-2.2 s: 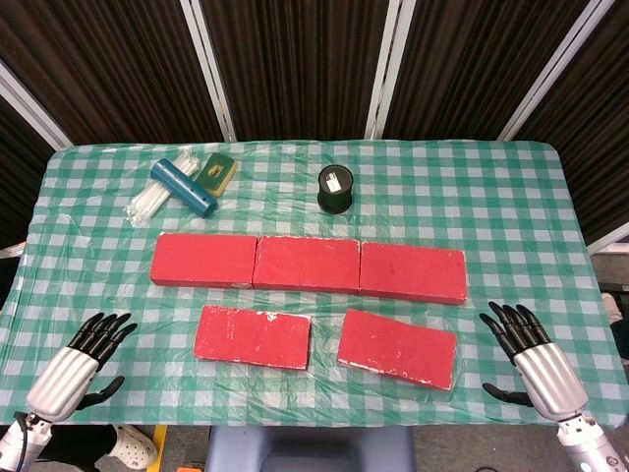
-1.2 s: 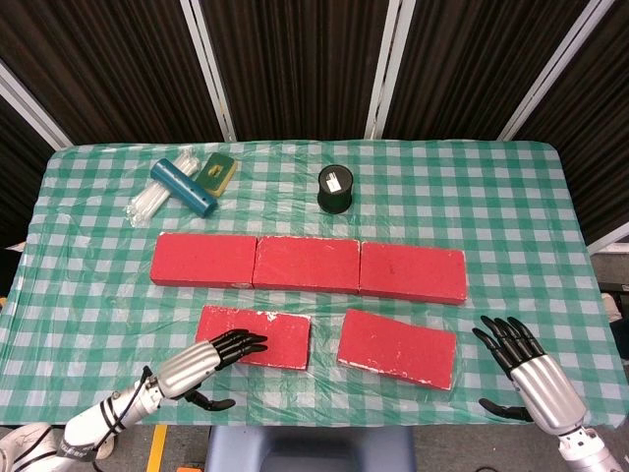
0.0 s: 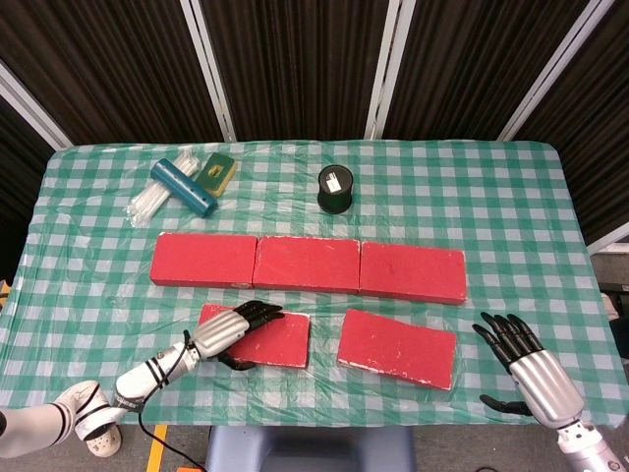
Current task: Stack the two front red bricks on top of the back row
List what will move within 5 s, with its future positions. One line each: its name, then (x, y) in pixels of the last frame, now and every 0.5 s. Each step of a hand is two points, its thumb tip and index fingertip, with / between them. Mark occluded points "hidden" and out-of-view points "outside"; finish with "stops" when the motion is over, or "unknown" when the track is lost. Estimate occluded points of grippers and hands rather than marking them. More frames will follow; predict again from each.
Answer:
red brick with chipped edges: (252, 335) (247, 332) (242, 325) (239, 297) (254, 262) (277, 259) (275, 258) (273, 258) stops
left robot hand: (255, 364)/(284, 315) (249, 360)/(278, 310) (243, 353)/(271, 302) (243, 327)/(269, 272) (256, 291)/(280, 235) (280, 285)/(305, 232) (279, 282)/(304, 231) (277, 281)/(302, 230) (275, 282)/(300, 232) (270, 284)/(296, 235) (244, 300)/(271, 247)
right robot hand: (481, 395)/(473, 324) (479, 396)/(471, 325) (479, 397)/(471, 327) (481, 396)/(474, 325) (485, 388)/(481, 316) (488, 381)/(486, 309) (491, 379)/(489, 308) (490, 380)/(487, 309) (490, 380)/(488, 309) (489, 381)/(488, 309) (475, 384)/(476, 312)

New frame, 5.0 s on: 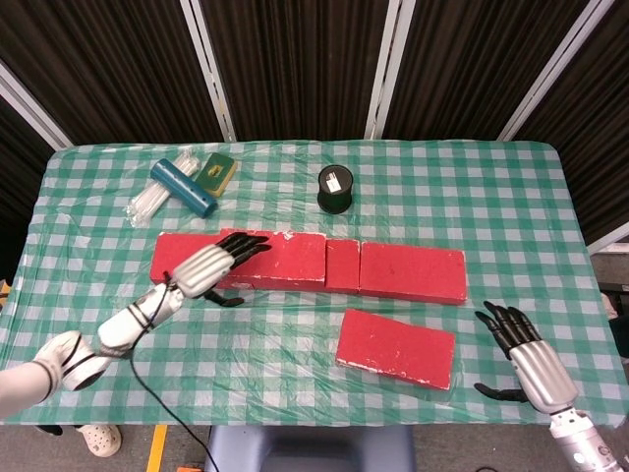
red brick with chipped edges: (396, 349) (396, 349) (396, 349) (395, 348) (395, 339) (389, 276) (397, 256) (388, 261) (383, 263) (381, 264) (378, 265)
left robot hand: (244, 300)/(271, 247) (159, 359)/(174, 305) (156, 370)/(172, 316) (155, 370)/(172, 317) (154, 371)/(171, 318) (157, 374)/(177, 322) (154, 365)/(171, 313) stops
right robot hand: (475, 384)/(476, 312) (422, 395)/(416, 324) (396, 386)/(391, 319) (394, 380)/(390, 316) (395, 370)/(391, 306) (394, 310)/(379, 243) (401, 284)/(384, 225) (394, 287)/(376, 231) (388, 288)/(372, 231) (385, 289)/(369, 230) (383, 289)/(367, 230)

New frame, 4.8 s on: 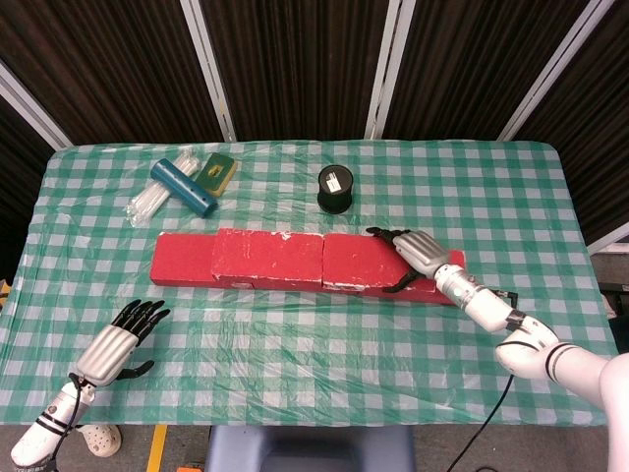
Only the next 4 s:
left robot hand: (153, 362)/(170, 310) (153, 361)/(169, 309) (153, 360)/(169, 309) (153, 361)/(168, 309) (154, 362)/(171, 311) (155, 362)/(171, 311) (152, 361)/(167, 309) (149, 359)/(163, 306) (135, 349)/(142, 297)
right robot hand: (382, 289)/(367, 230) (383, 289)/(368, 230) (384, 289)/(368, 231) (392, 286)/(376, 225) (429, 287)/(418, 231) (451, 296)/(445, 255) (439, 301)/(432, 256) (461, 308)/(456, 246) (499, 340)/(509, 272)

